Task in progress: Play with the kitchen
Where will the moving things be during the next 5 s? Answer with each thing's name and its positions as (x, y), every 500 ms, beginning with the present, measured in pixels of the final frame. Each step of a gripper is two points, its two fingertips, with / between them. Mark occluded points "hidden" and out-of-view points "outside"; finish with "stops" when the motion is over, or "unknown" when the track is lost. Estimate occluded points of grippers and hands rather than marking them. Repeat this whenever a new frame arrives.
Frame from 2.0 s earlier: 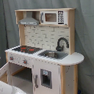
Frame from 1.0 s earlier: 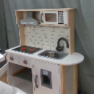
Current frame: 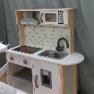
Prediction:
gripper: (4, 42)/(9, 44) (6, 38)/(11, 40) (7, 34)/(13, 36) (9, 31)/(15, 32) (12, 29)/(17, 30) (17, 26)/(23, 27) (23, 24)/(29, 25) (28, 24)/(35, 25) (31, 22)/(38, 23) (35, 21)/(41, 21) (39, 21)/(46, 21)

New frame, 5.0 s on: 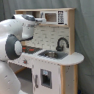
gripper: (39, 21)/(46, 21) (41, 21)/(48, 21) (39, 20)/(46, 20) (40, 21)/(46, 21) (43, 21)/(43, 21) (42, 21)/(42, 21) (41, 21)/(41, 21) (40, 22)/(40, 22) (39, 22)/(39, 22) (36, 21)/(40, 21) (31, 19)/(39, 20)

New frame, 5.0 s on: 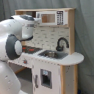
gripper: (31, 19)/(39, 20) (23, 11)/(31, 12) (15, 7)/(23, 8) (11, 4)/(19, 5) (9, 1)/(17, 3) outside/(14, 2) outside/(13, 2) outside/(12, 2) outside/(11, 4) (3, 0)/(10, 5) (3, 1)/(10, 7)

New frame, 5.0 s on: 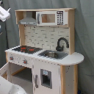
gripper: (3, 1)/(10, 7) (2, 2)/(9, 8) (2, 4)/(9, 10) (5, 5)/(11, 13) (9, 6)/(15, 14) (13, 7)/(19, 15) (16, 7)/(21, 16) (19, 9)/(24, 17) (22, 10)/(26, 19) (24, 10)/(27, 18) (25, 10)/(28, 18)

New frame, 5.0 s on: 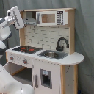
gripper: (25, 10)/(28, 18) (27, 14)/(27, 14) (32, 15)/(32, 15) (40, 18)/(40, 18) (42, 18)/(42, 18) (41, 19)/(41, 19) (39, 18)/(39, 18) (40, 19)/(40, 19) (40, 19)/(40, 19) (40, 19)/(40, 19) (41, 19)/(41, 19)

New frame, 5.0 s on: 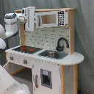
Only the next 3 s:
gripper: (41, 19)/(41, 19) (41, 19)/(41, 19) (42, 19)/(42, 19) (42, 19)/(42, 19) (43, 20)/(43, 20) (43, 20)/(43, 20) (41, 19)/(41, 19)

